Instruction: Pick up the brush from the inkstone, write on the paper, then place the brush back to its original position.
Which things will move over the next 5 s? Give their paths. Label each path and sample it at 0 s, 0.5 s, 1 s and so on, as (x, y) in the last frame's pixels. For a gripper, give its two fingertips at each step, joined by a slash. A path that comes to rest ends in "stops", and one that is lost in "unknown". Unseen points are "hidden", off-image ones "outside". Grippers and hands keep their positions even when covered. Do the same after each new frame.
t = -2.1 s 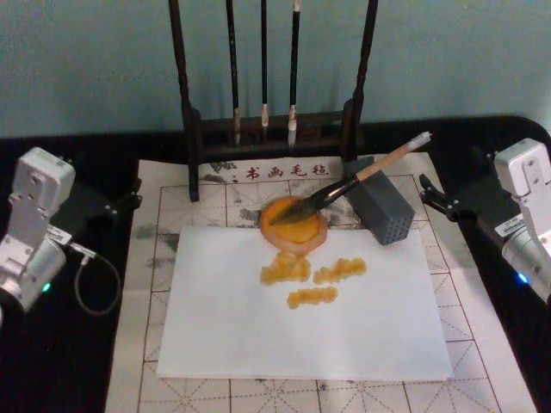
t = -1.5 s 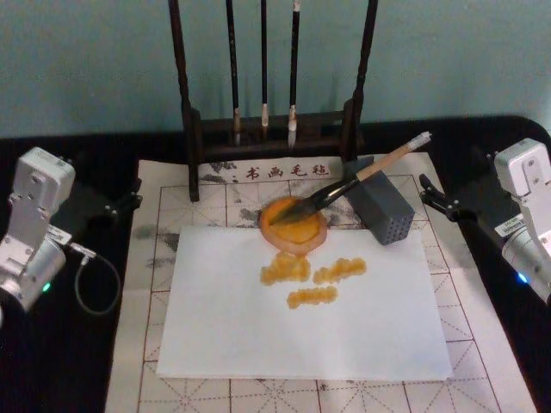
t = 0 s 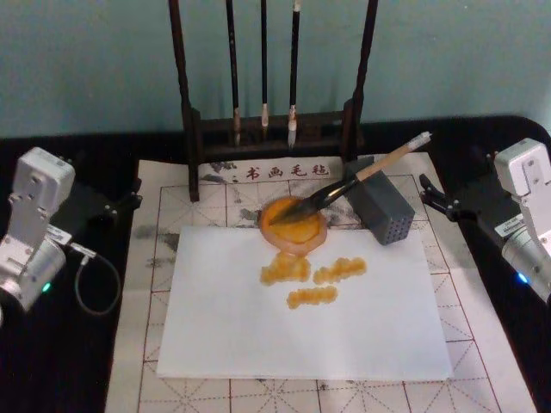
robot's right gripper: (424, 175)/(473, 148) (424, 175)/(473, 148) (419, 174)/(467, 152) (410, 166)/(449, 165) (407, 145)/(435, 164) (396, 135)/(418, 163) (385, 129)/(407, 158) (381, 128)/(403, 157) (382, 129)/(402, 156) (386, 135)/(397, 150) (391, 140)/(395, 146)

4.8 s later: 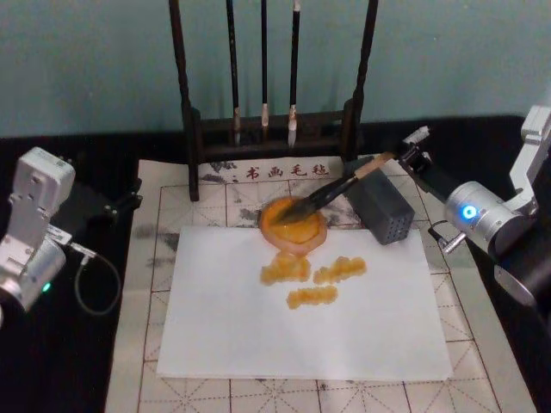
large wooden-handled calligraphy brush: (345, 182) (345, 182) (344, 178) (348, 172) (364, 174) (377, 175) (385, 174) (393, 172) (395, 169) (388, 163) (380, 168)
robot's right gripper: (390, 139)/(395, 146) (391, 140)/(395, 146) (389, 135)/(393, 140) (392, 127)/(396, 133) (408, 129)/(412, 134) (422, 132)/(426, 137) (430, 131)/(434, 136) (439, 129)/(443, 135) (438, 127)/(443, 132) (433, 119)/(438, 124) (423, 118)/(428, 122)

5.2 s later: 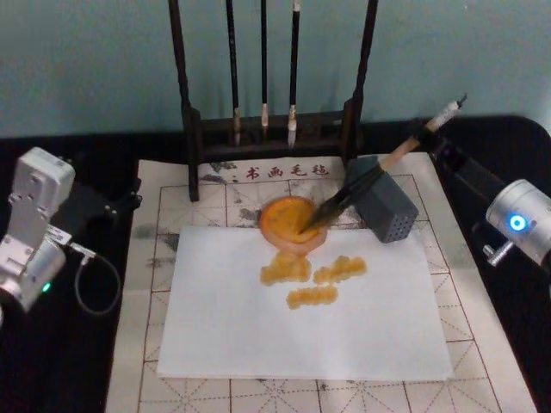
large wooden-handled calligraphy brush: (375, 173) (357, 194) (329, 215) (307, 228) (303, 233) (315, 230) (328, 222) (341, 200) (357, 160) (374, 145) (363, 154)
robot's right gripper: (416, 123)/(421, 127) (397, 141)/(402, 144) (361, 157)/(367, 158) (331, 171)/(337, 171) (328, 175)/(334, 175) (343, 172)/(349, 171) (357, 167)/(363, 166) (364, 151)/(371, 150) (395, 106)/(401, 108) (416, 95)/(421, 99) (403, 115)/(407, 120)

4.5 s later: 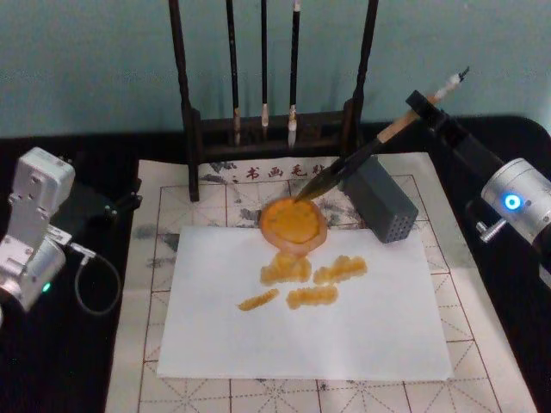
large wooden-handled calligraphy brush: (374, 145) (363, 154) (353, 163) (347, 169) (345, 174) (345, 176) (345, 176) (345, 179) (346, 183) stops
robot's right gripper: (416, 95)/(421, 99) (403, 115)/(407, 120) (395, 118)/(399, 123) (389, 125)/(393, 130) (387, 130)/(391, 135) (387, 134)/(391, 139) (387, 134)/(391, 139) (383, 129)/(393, 141) (378, 123)/(397, 146) (377, 122)/(399, 148) (381, 127)/(402, 153)

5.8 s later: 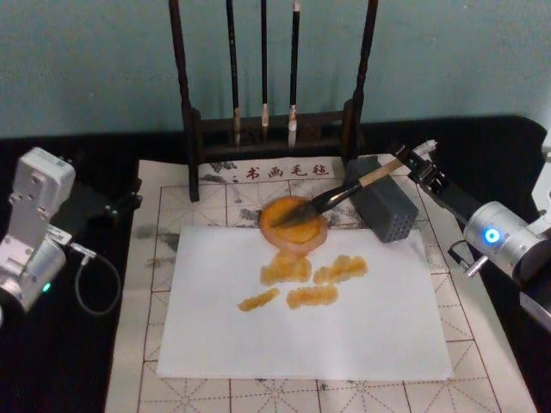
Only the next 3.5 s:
robot's right gripper: (395, 144)/(416, 170) (398, 159)/(424, 179) (377, 185)/(419, 183) (370, 198)/(417, 182) stops

